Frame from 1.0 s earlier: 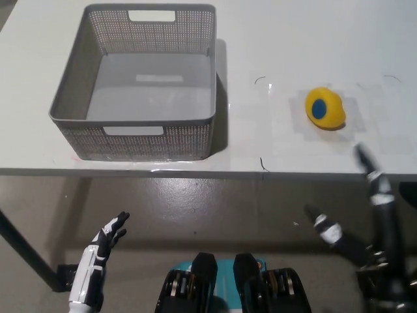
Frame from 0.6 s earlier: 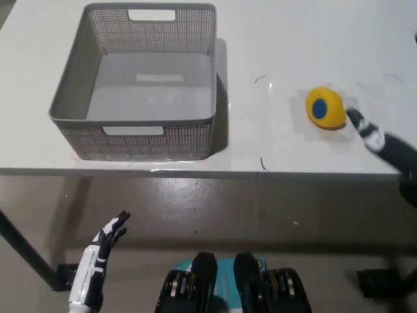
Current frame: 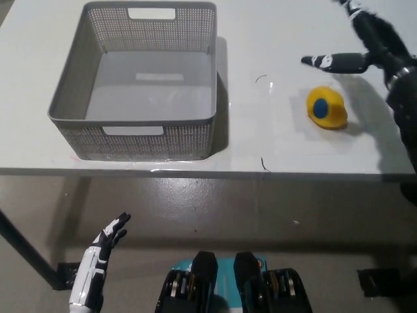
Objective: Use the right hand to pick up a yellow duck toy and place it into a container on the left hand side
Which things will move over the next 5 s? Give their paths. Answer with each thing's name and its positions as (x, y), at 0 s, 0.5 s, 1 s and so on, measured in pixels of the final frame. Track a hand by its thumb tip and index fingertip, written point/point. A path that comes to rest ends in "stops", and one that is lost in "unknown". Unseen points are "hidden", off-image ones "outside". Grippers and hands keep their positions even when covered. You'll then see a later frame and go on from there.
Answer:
left robot hand: (108, 241)/(125, 213) (109, 241)/(123, 215) (115, 246)/(124, 216) (124, 246)/(126, 215) (128, 243)/(128, 211) (130, 241)/(129, 209) (134, 242)/(134, 210) (139, 243)/(139, 211) (142, 244)/(140, 211) (144, 243)/(141, 210) (145, 240)/(141, 206)
right robot hand: (302, 60)/(332, 0) (324, 91)/(345, 49) (333, 107)/(355, 71) (339, 101)/(362, 65) (329, 71)/(350, 34) (321, 68)/(341, 33) (323, 94)/(342, 61) (327, 113)/(344, 81) (325, 116)/(342, 84) (312, 116)/(328, 84) (304, 123)/(318, 88)

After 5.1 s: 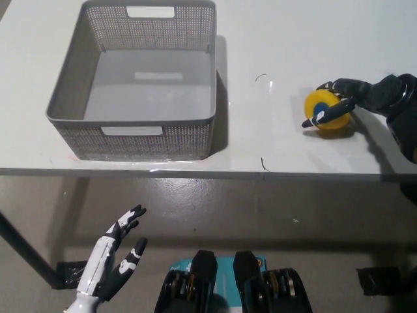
yellow duck toy: (326, 110) (324, 112) (337, 95) (346, 70) (298, 0) (200, 6) (149, 43) (120, 87) (112, 89) stops
left robot hand: (145, 239)/(141, 205) (137, 235)/(137, 203) (140, 236)/(138, 203) (140, 236)/(137, 203) (136, 236)/(137, 204) (131, 237)/(139, 204) (139, 237)/(143, 203) (146, 237)/(146, 202) (149, 238)/(148, 203) stops
right robot hand: (303, 125)/(317, 89) (308, 136)/(325, 93) (324, 115)/(342, 78) (328, 87)/(354, 58) (277, 8)/(306, 0) (181, 13)/(208, 0) (152, 41)/(178, 1) (176, 40)/(206, 2) (238, 28)/(277, 0) (293, 98)/(332, 50) (293, 179)/(328, 124)

